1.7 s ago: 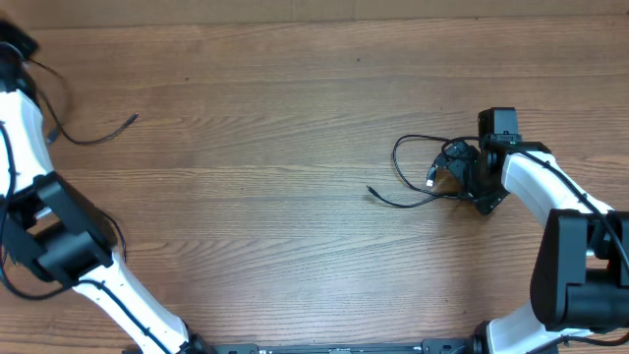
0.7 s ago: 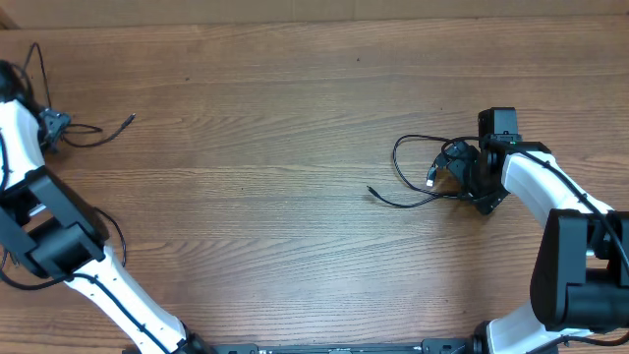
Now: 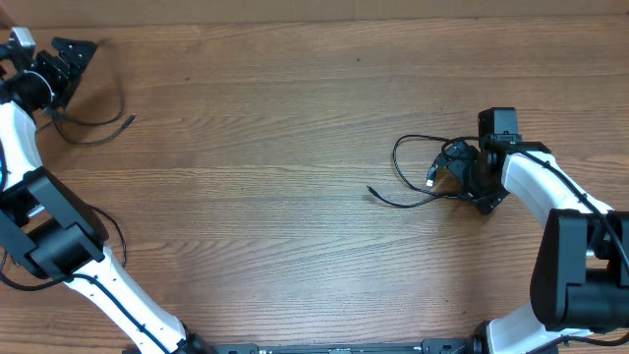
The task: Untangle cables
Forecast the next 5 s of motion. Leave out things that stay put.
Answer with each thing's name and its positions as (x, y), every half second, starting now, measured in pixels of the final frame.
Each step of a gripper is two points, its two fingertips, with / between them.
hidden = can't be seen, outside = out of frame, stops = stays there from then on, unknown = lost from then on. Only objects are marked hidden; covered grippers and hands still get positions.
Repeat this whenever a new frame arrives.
robot's left gripper: (80, 74)/(94, 45) (71, 78)/(91, 46) (194, 59)/(222, 40) (250, 89)/(284, 74) (231, 83)/(272, 72) (236, 82)/(282, 77) (324, 87)/(374, 104) (381, 110)/(425, 135) (437, 158)/(465, 194) (446, 165)/(468, 204) (448, 179)/(463, 207)
robot's right gripper: (443, 166)/(473, 199) (443, 166)/(473, 199) (443, 166)/(473, 199) (443, 163)/(472, 195) (445, 178)/(478, 210) (484, 161)/(521, 200) (511, 178)/(549, 219) (514, 198)/(553, 241) (541, 200)/(582, 246) (541, 205)/(583, 251) (541, 205)/(584, 251)

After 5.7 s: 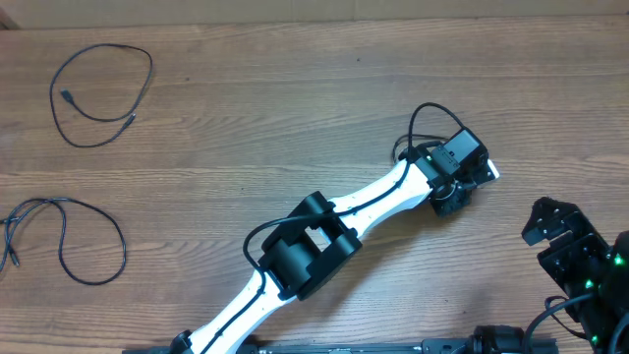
black cable with silver USB plug: (433, 173) (375, 141) (303, 139) (222, 158) (173, 173) stops
robot's left gripper: (454, 195)/(455, 197) (402, 170)/(402, 171) (266, 70)/(267, 70) (171, 105)/(171, 105) (179, 149)/(180, 149) (179, 156)/(190, 150) (160, 157)/(202, 137) (98, 153)/(146, 122) (112, 196)/(163, 171) (137, 241)/(183, 217) (142, 250)/(187, 225)
robot's right gripper: (541, 205)/(584, 251) (541, 205)/(584, 251) (540, 204)/(582, 250) (534, 196)/(574, 241) (533, 196)/(573, 240) (527, 195)/(566, 238) (526, 195)/(565, 237) stops

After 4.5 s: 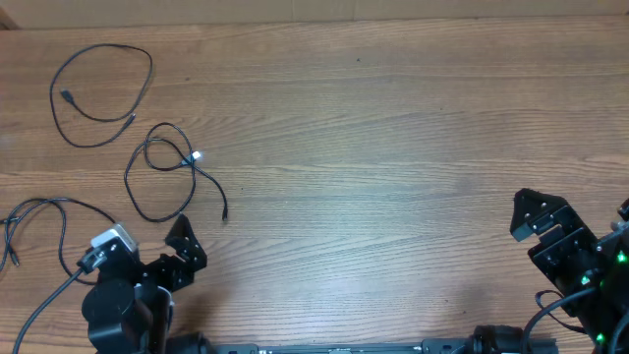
robot's left gripper: (137, 241)/(183, 217) (142, 250)/(187, 225) (149, 265)/(193, 239) (152, 273)/(196, 246) stops
robot's right gripper: (522, 196)/(560, 238) (522, 196)/(560, 237) (520, 199)/(559, 241) (490, 204)/(529, 232) (472, 200)/(509, 210) (458, 198)/(496, 199) (454, 196)/(494, 192) (449, 198)/(490, 196) (441, 201)/(489, 194) (441, 202)/(492, 193) (441, 202)/(493, 193)

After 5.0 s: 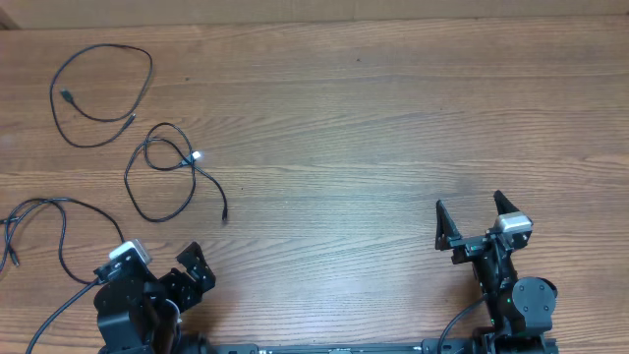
robot's left gripper: (152, 273)/(196, 246) (152, 273)/(196, 246) (154, 272)/(198, 246) (166, 271)/(213, 257) (168, 234)/(217, 228) (173, 207)/(226, 209) (181, 204)/(232, 206) (182, 205)/(235, 210) (177, 205)/(230, 209) stops

